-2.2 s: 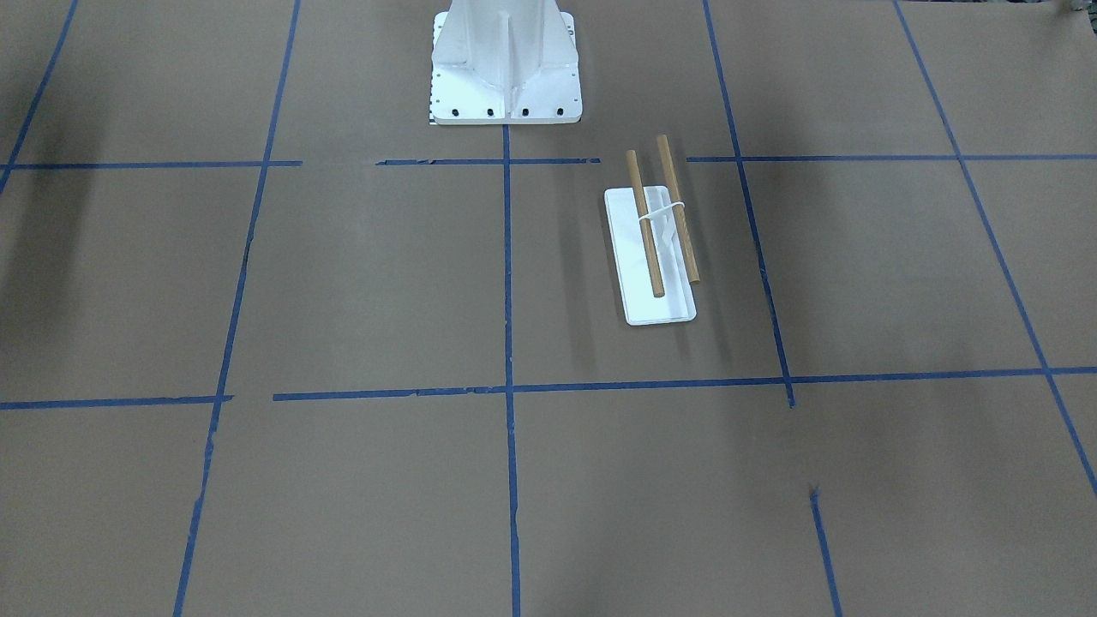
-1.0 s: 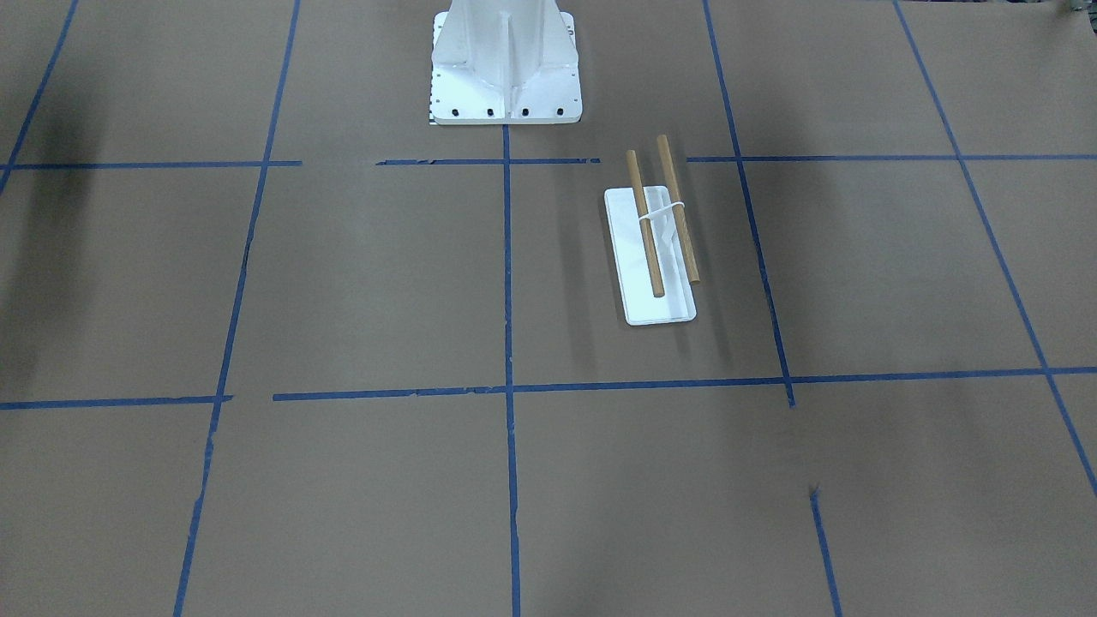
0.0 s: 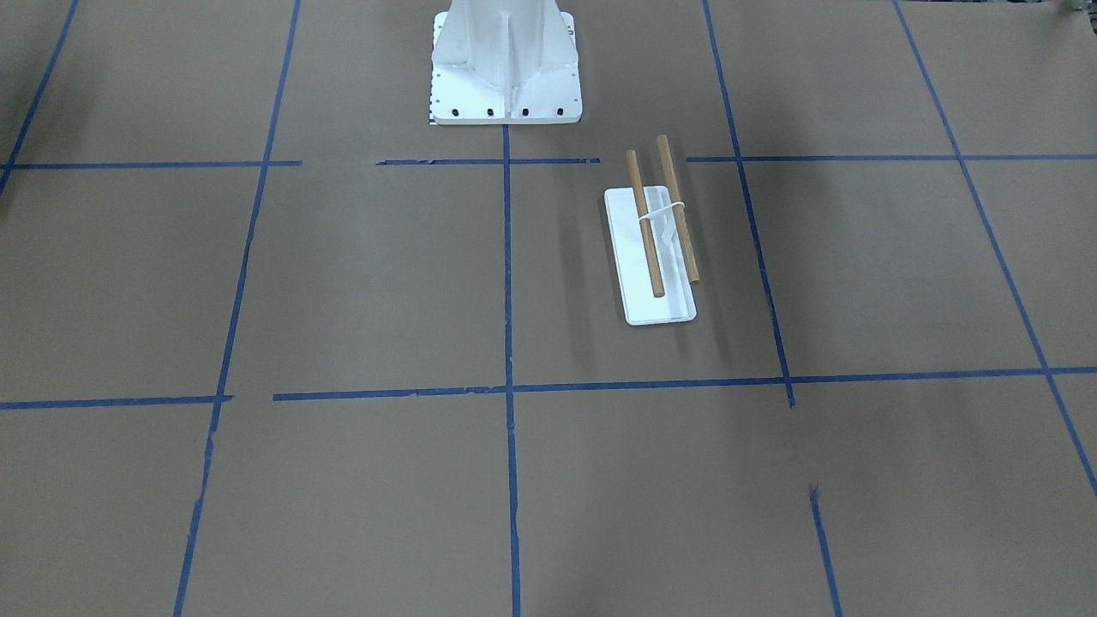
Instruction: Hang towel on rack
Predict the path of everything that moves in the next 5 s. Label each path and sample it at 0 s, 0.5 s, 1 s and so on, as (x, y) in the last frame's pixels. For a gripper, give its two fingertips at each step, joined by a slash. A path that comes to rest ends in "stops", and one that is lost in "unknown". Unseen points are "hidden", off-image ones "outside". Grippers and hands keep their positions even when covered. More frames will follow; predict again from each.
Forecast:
purple towel: hidden hidden hidden hidden hidden hidden (10, 260) (95, 274) (218, 292) (314, 272) (411, 252)
robot's left gripper: outside outside outside outside outside outside outside outside/(1094, 212) (970, 263)/(910, 223) (762, 253)/(721, 242) (599, 238)/(560, 245)
robot's right gripper: outside outside outside outside outside outside outside outside (184, 230)/(183, 230) (331, 205)/(330, 205) (410, 171)/(409, 171)

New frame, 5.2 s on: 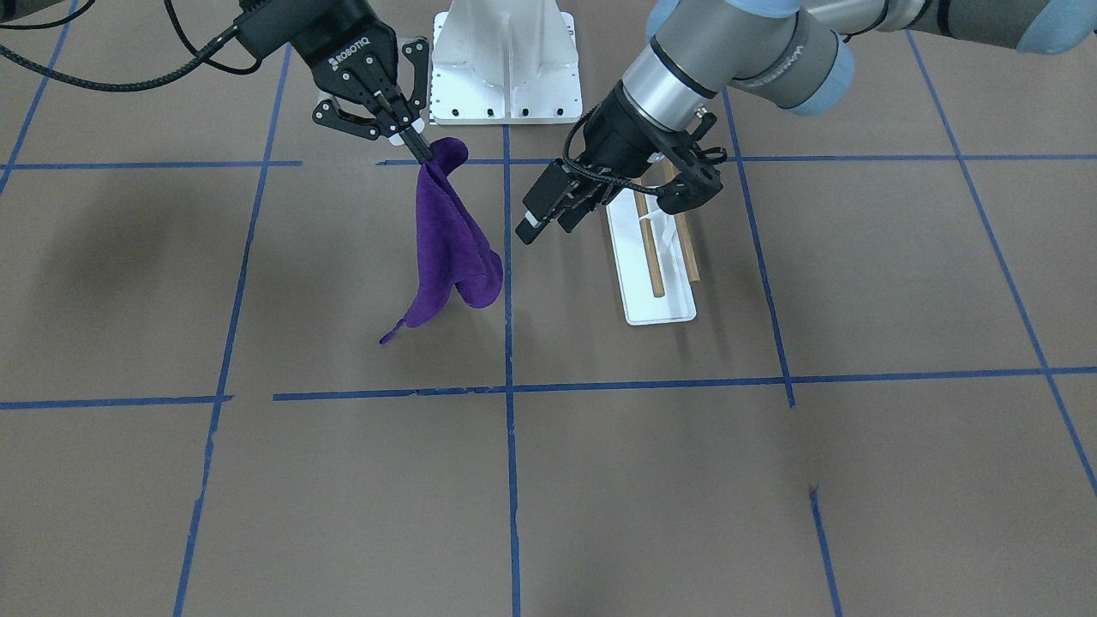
purple towel: (453, 243) (461, 237) (469, 231) (494, 234) (535, 246) (581, 245) (632, 235) (658, 230) (650, 232) stops
robot's left gripper: (563, 229)/(524, 238) (528, 224)/(489, 235) (499, 224)/(478, 230) (490, 224)/(489, 224) (525, 203)/(524, 203) (630, 191)/(629, 191) (726, 211)/(725, 211) (747, 233)/(743, 232) (831, 260)/(790, 241) (1031, 270)/(961, 254) outside/(1093, 229)
robot's right gripper: (428, 159)/(428, 159) (455, 141)/(454, 142) (460, 131)/(460, 132) (458, 124)/(453, 128) (429, 117)/(376, 148) (323, 182)/(251, 206) (173, 222)/(94, 247) (72, 243)/outside outside outside outside

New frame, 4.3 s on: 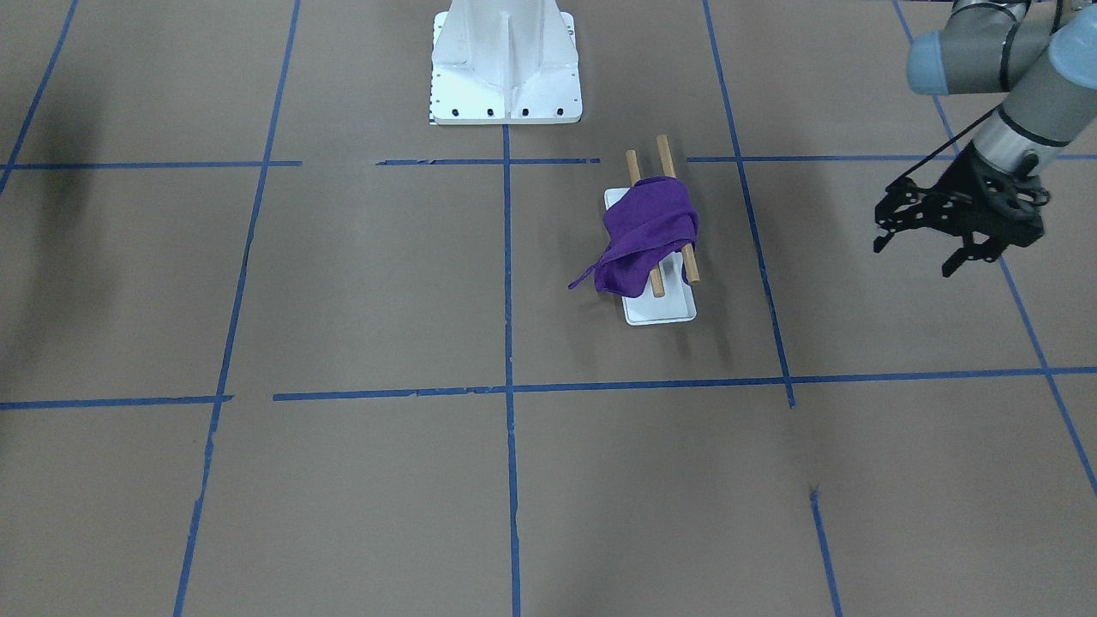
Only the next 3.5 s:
robot's left gripper: (933, 272)/(871, 249) outside/(1050, 248) outside outside outside stops

